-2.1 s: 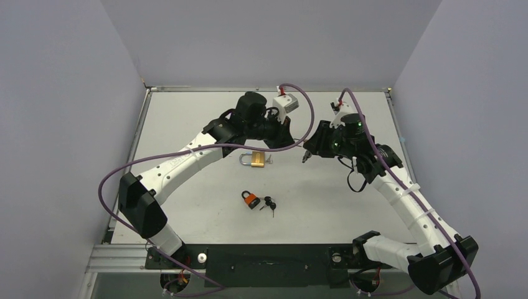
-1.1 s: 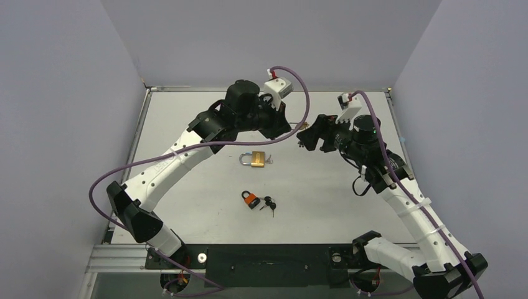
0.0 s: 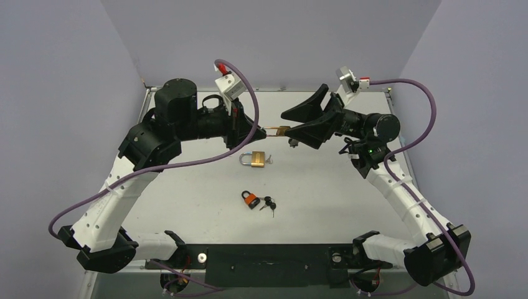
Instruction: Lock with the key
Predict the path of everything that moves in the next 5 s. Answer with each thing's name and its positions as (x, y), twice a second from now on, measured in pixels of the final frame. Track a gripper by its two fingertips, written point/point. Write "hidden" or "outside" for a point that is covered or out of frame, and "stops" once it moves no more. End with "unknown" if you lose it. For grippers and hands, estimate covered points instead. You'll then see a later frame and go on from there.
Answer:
key with small figure keychain: (294, 139) (289, 140) (290, 139) (293, 139) (292, 140) (291, 145) (287, 150) (286, 147) (288, 142) (295, 142) (294, 148)
robot's left gripper: (266, 133)/(266, 133) (265, 134)/(265, 134) (263, 129)/(263, 129) (264, 128)/(264, 128) (264, 129)/(264, 129) (265, 131)/(265, 131) (266, 134)/(266, 134) (266, 131)/(266, 131) (264, 126)/(270, 131) (253, 119)/(260, 123) (263, 121)/(268, 126)
robot's right gripper: (286, 131)/(282, 117) (283, 132)/(281, 122) (283, 135)/(282, 127) (282, 134)/(281, 127) (282, 130)/(281, 128) (280, 133)/(280, 131) (276, 137)/(276, 136) (275, 135)/(275, 134) (282, 122)/(282, 121) (289, 126)/(290, 126) (283, 135)/(283, 135)

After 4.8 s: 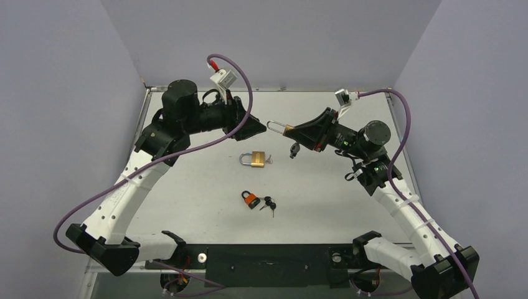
small brass long-shackle padlock: (280, 128) (278, 131) (277, 132) (275, 132) (272, 126) (271, 124) (271, 125) (272, 125) (271, 123) (261, 112) (260, 127)
key with small figure keychain: (295, 147) (291, 149) (291, 149) (289, 148) (289, 141) (286, 136) (285, 138) (286, 139) (284, 138) (295, 130) (278, 126)
robot's left gripper: (260, 121)/(266, 126) (265, 124)/(268, 128) (268, 129)/(269, 131) (269, 130)/(269, 130) (265, 123)/(265, 123) (264, 121)/(264, 121) (264, 121)/(264, 121) (265, 122)/(265, 122) (265, 121)/(265, 121) (254, 105)/(254, 105) (258, 126)/(258, 126)
robot's right gripper: (286, 132)/(287, 131) (282, 135)/(282, 135) (281, 136)/(281, 135) (279, 136)/(279, 136) (286, 135)/(287, 129) (288, 131)/(288, 127) (286, 131)/(287, 127) (285, 130)/(286, 126) (285, 129)/(285, 129) (294, 122)/(294, 122) (277, 119)/(277, 119)

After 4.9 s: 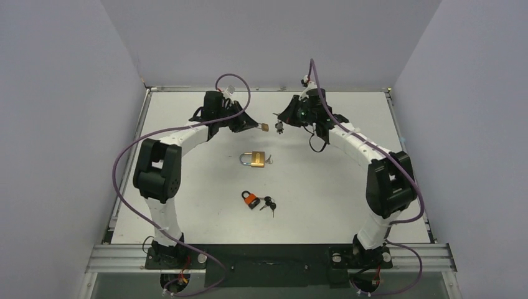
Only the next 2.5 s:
small brass long-shackle padlock: (261, 126) (258, 133) (256, 136) stops
key with small figure keychain: (279, 125) (275, 135) (276, 146) stops
robot's left gripper: (258, 123)/(258, 123) (255, 132)/(255, 132) (243, 135)/(248, 131) (235, 114)/(244, 111) (236, 116)/(248, 117) (233, 121)/(245, 122)
robot's right gripper: (278, 117)/(278, 117) (272, 133)/(272, 133) (268, 132)/(277, 136) (274, 115)/(286, 119) (291, 114)/(305, 118) (299, 113)/(313, 117)

